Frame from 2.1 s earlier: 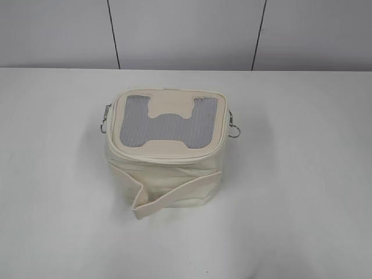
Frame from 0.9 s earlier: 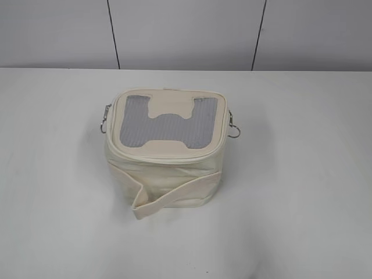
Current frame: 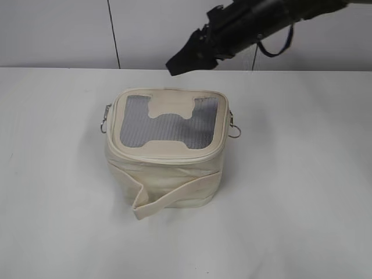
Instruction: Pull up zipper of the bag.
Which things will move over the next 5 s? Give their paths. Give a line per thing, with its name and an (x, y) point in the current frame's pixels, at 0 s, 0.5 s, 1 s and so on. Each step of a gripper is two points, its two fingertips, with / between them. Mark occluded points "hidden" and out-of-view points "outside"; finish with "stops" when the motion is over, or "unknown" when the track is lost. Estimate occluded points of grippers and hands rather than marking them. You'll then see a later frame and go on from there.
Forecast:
metal ring zipper pull: (105, 120) (105, 120) (103, 119) (101, 118) (101, 118) (102, 117) (100, 118) (97, 123) (93, 129) (95, 142) (123, 180)
robot's left gripper: outside outside outside (26, 119)/(46, 133) (76, 117)/(95, 132) (78, 116)/(97, 130) (97, 122)/(101, 124) (96, 114)/(96, 114) (86, 142)/(86, 142) (80, 154)/(80, 154) (119, 200)/(119, 200)
robot's right gripper: (168, 69)/(175, 63) (128, 86)/(136, 80) (135, 99)/(137, 98) (135, 100)/(137, 99) (135, 100)/(137, 99) (135, 100)/(137, 99) (135, 100)/(137, 99) (134, 100)/(137, 99) (132, 101)/(135, 100) (132, 101)/(134, 100) (130, 104)/(132, 103)

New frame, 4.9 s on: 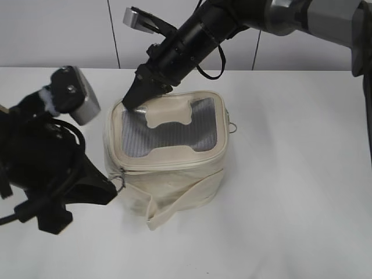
metal ring zipper pull: (117, 181) (157, 174) (176, 176) (161, 183) (159, 184) (159, 183) (159, 183) (159, 182) stops
robot's left gripper: (107, 195)/(107, 195) (157, 186)/(157, 186) (178, 193)/(179, 196) (113, 143)/(123, 157) (136, 53)/(149, 60) (200, 66)/(208, 75) (197, 85)/(203, 96) (199, 101)/(199, 102) stops
robot's right gripper: (130, 103)/(132, 103) (130, 104)/(133, 104) (131, 103)/(134, 103) (192, 63)/(203, 67) (250, 99)/(263, 99) (253, 126)/(265, 124) (252, 125)/(265, 123) (245, 134)/(256, 130) (238, 138)/(249, 131) (225, 137)/(236, 131) (220, 136)/(231, 130)

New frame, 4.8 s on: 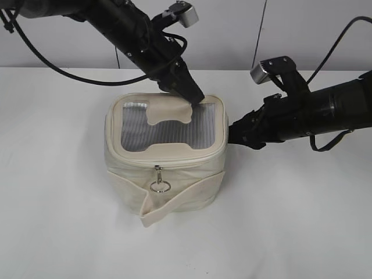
metal ring zipper pull: (160, 181) (155, 178) (153, 176) (155, 176) (157, 177) (150, 174) stops
metal ring zipper pull: hidden hidden (220, 139) (214, 160) (208, 180) (165, 175) (166, 176) (169, 179) stops
robot's left gripper: (199, 101)/(199, 102) (197, 101)/(198, 102) (197, 101)/(197, 102) (197, 101)/(198, 101) (199, 99)/(200, 99) (200, 97)/(201, 98) (201, 91)/(207, 92) (170, 42)/(180, 43) outside outside outside
robot's right gripper: (222, 136)/(233, 130) (211, 139)/(221, 133) (223, 139)/(223, 138) (239, 159)/(239, 159) (211, 199)/(211, 199) (156, 191)/(157, 191) (129, 220)/(147, 210) (229, 270)/(251, 252) outside outside outside

